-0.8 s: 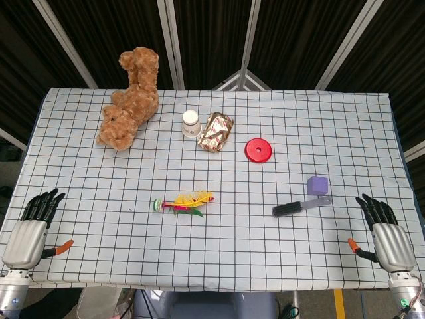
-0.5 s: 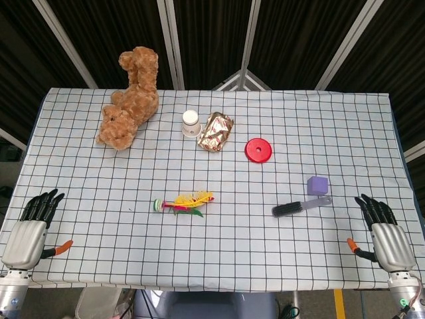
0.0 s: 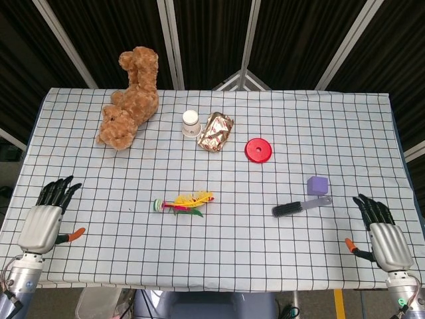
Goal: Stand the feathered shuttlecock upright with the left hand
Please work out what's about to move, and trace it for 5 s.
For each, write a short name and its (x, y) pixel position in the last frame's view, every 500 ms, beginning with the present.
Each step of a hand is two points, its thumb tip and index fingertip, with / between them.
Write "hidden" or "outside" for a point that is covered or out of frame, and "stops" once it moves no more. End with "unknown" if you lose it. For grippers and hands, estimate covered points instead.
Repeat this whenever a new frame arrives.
colorful feathered shuttlecock: (184, 203) (184, 203) (184, 203) (184, 203) (184, 203) (184, 203) (181, 208) (169, 205) (169, 203) stops
left robot hand: (84, 229)/(81, 184) (141, 209)/(145, 184) (167, 212)/(170, 195) (188, 214)/(190, 204) (189, 210)/(190, 206) (189, 210)/(190, 207) (183, 205)/(184, 202) (168, 200)/(168, 196) (164, 200)/(164, 197) stops

